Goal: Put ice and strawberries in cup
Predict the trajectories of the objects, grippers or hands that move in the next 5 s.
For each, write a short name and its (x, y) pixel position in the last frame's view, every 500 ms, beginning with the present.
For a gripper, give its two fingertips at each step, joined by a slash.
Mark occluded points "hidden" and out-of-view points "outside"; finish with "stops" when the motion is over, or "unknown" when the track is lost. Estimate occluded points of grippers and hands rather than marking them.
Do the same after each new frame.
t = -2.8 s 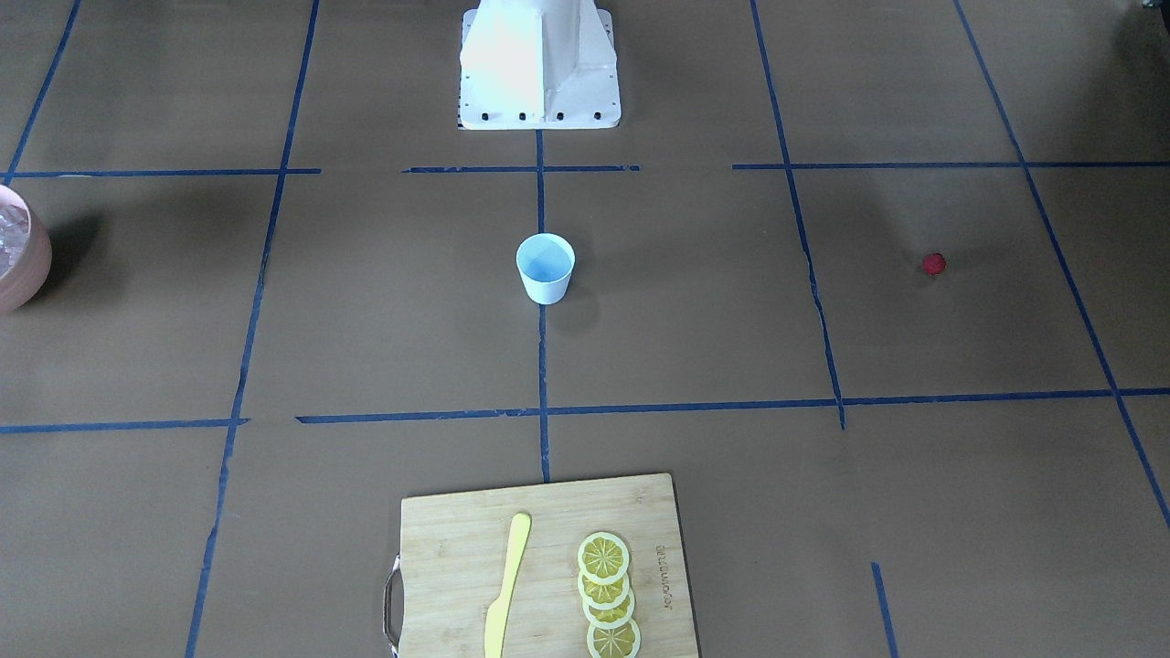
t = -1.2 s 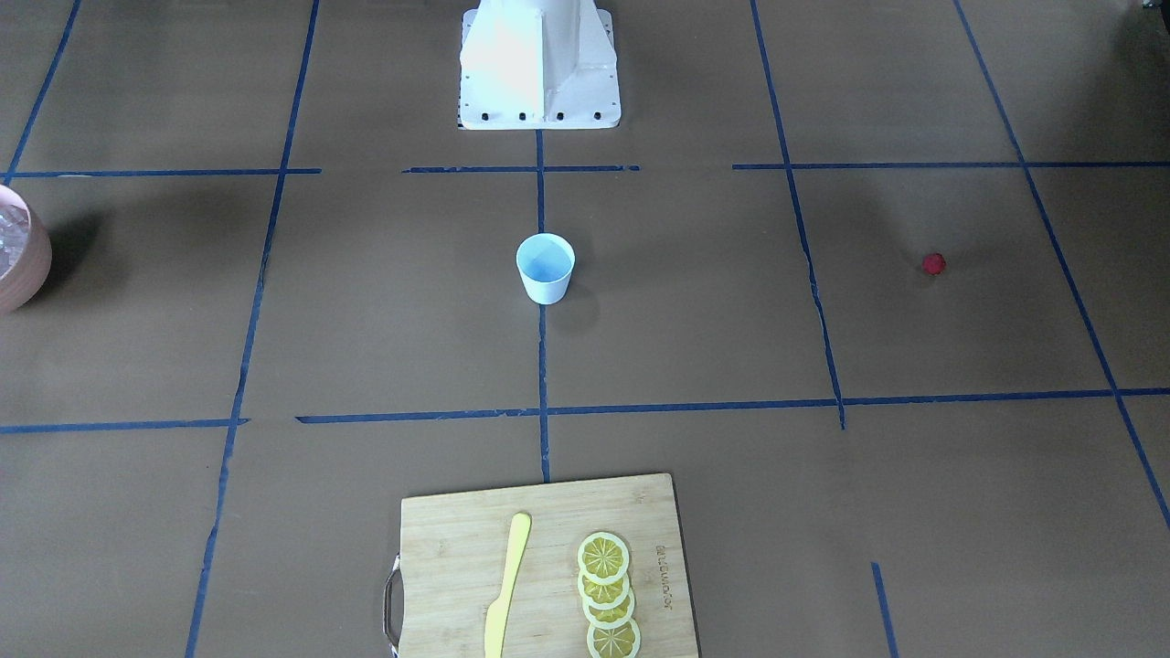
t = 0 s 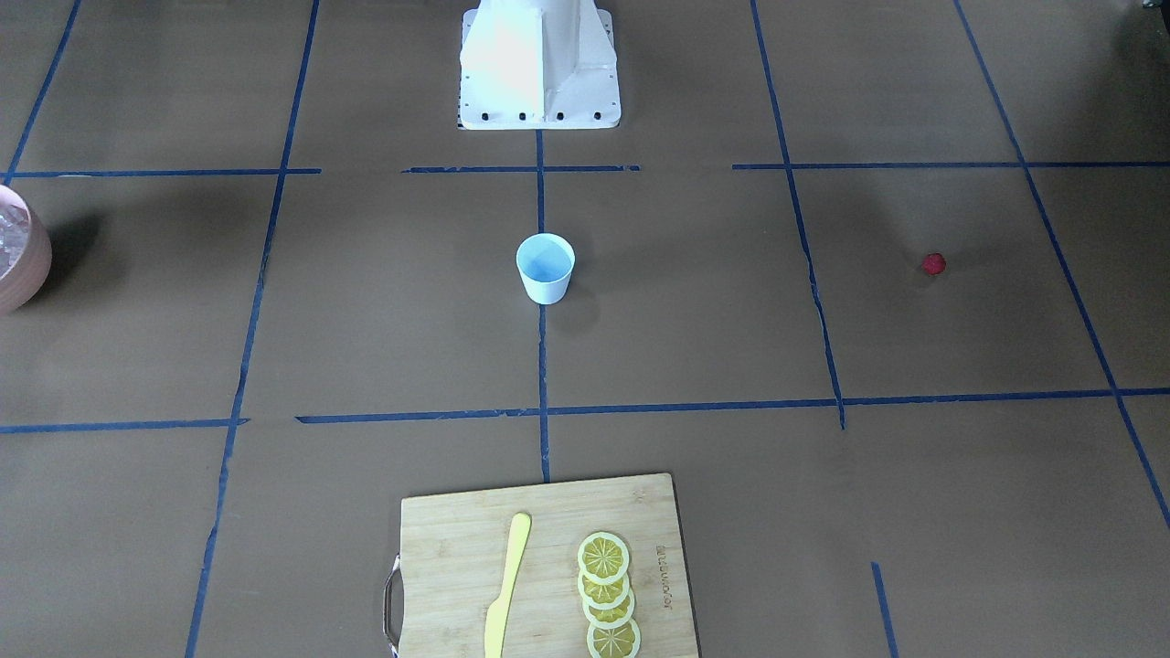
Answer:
clear ice cube: hidden hidden hidden hidden hidden hidden hidden (411, 210) (453, 219) (502, 231) (534, 238)
robot's right gripper: outside outside outside outside outside outside (144, 230)/(124, 238) (387, 204)/(369, 209) (508, 206)/(491, 208) (540, 215)/(524, 218) (543, 234)/(527, 235)

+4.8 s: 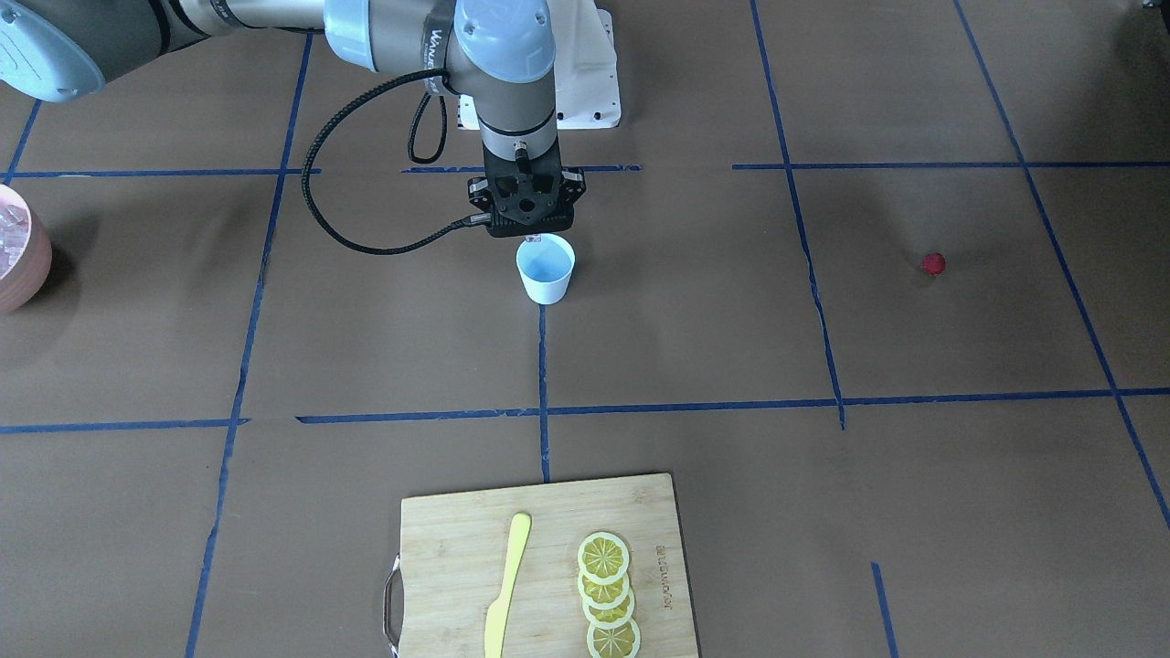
robot's right gripper: (541, 228)/(525, 230) (549, 234)/(533, 236) (560, 233)/(536, 237) (573, 229)/(518, 238) (503, 220)/(430, 224) (357, 206)/(278, 201) (209, 211)/(128, 197) (49, 204)/outside outside outside outside

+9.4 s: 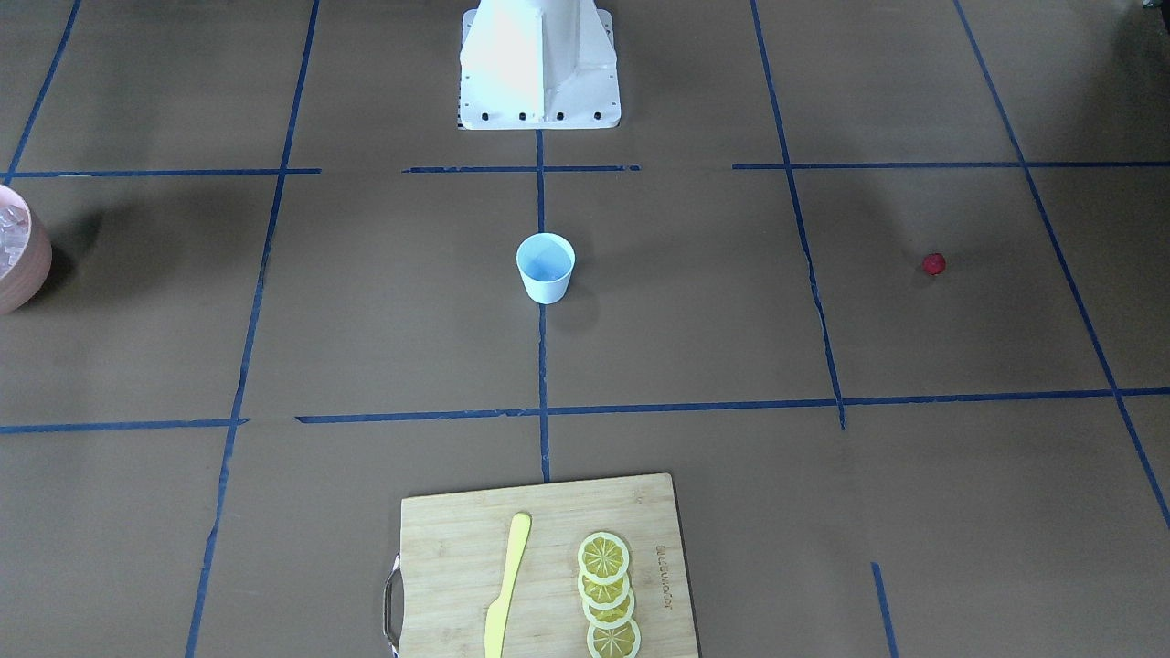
clear ice cube: hidden hidden (249, 225) (329, 230) (484, 239) (546, 249) (545, 259) (544, 270) stops
robot's right gripper: outside (17, 215)/outside (254, 225)/(235, 228) (465, 221)/(449, 222) (552, 236)/(536, 236) (556, 235)/(540, 235) (571, 236)/(518, 235) (479, 233)/(407, 229) (307, 209)/(226, 212) (122, 211)/(27, 228) outside

